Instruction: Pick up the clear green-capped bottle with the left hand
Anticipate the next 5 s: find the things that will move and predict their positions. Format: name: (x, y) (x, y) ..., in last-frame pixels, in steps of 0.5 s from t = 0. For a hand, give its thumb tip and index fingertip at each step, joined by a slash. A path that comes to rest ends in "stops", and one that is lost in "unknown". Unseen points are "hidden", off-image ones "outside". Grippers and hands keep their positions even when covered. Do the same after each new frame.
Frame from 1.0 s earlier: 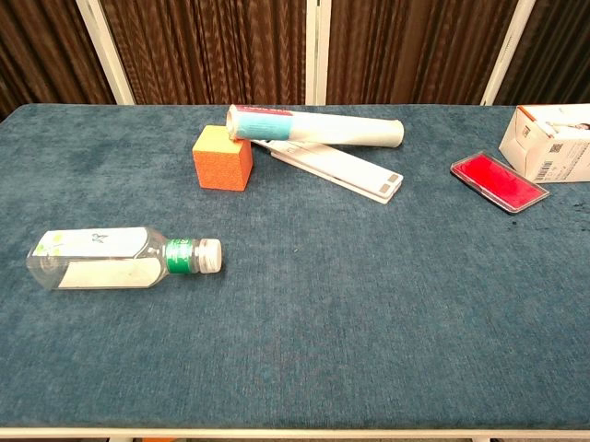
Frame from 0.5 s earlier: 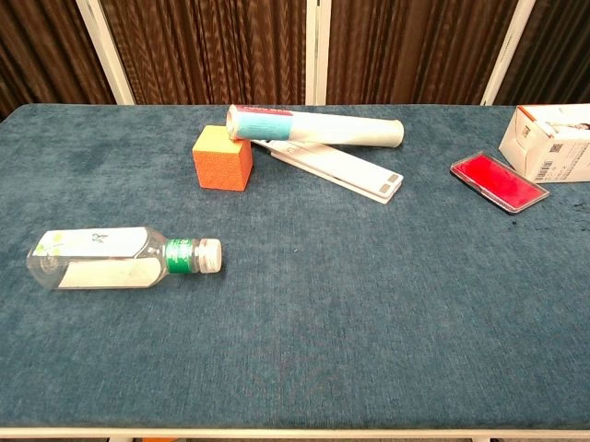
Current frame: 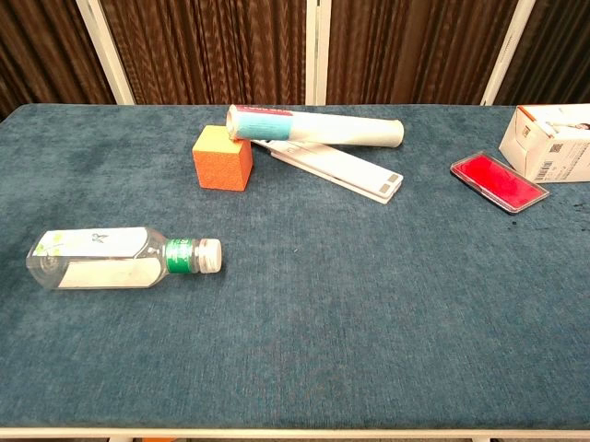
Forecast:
clear plastic bottle with green neck label: (117, 258) (117, 258) (117, 258) (120, 255) (179, 195) (255, 147) (262, 153) (262, 160) (265, 163) stops
white bottle cap: (211, 256) (211, 256) (211, 256) (216, 250) (274, 157) (353, 75) (363, 81) (362, 90) (365, 95) stops
left robot hand: outside (85, 280)/(139, 196) (101, 283)/(130, 222) (111, 277)/(124, 230) (164, 223)/(172, 168) (237, 176)/(246, 146) (245, 183)/(253, 151) (246, 189)/(255, 156) (249, 192)/(257, 159) stops
right robot hand: outside outside outside outside outside (503, 109)/(419, 37) (466, 122)/(393, 61) (436, 145)/(367, 88) (427, 139)/(363, 79) (429, 132)/(359, 71) (427, 136)/(354, 74)

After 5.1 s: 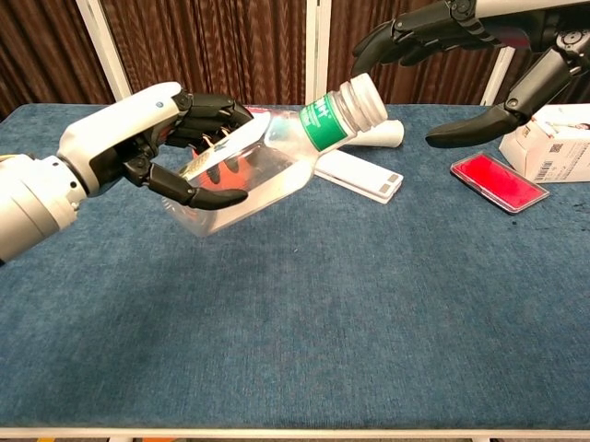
clear plastic bottle with green neck label: (265, 166) (265, 167) (265, 165) (265, 166) (265, 166) (264, 150) (265, 145) (261, 149) (245, 159) (183, 223) (182, 228)
white bottle cap: (367, 99) (368, 99) (369, 99) (370, 99) (372, 96) (369, 68) (370, 59) (373, 56) (393, 30) (458, 120) (431, 186)
left robot hand: (248, 195)/(256, 163) (249, 195)/(257, 164) (247, 194)/(256, 163) (247, 195)/(255, 164) (249, 194)/(257, 163) (249, 180)/(256, 151) (251, 176)/(258, 148) (247, 180)/(254, 150) (230, 188)/(238, 161) (164, 246)/(185, 199) (123, 220)/(144, 160)
right robot hand: (426, 138)/(352, 76) (430, 130)/(355, 65) (427, 139)/(354, 76) (428, 141)/(352, 76) (432, 118)/(357, 50) (411, 99)/(350, 38) (384, 84)/(343, 36) (386, 78)/(357, 35) (406, 52)/(376, 3) (472, 136)/(443, 104) (446, 200)/(418, 173)

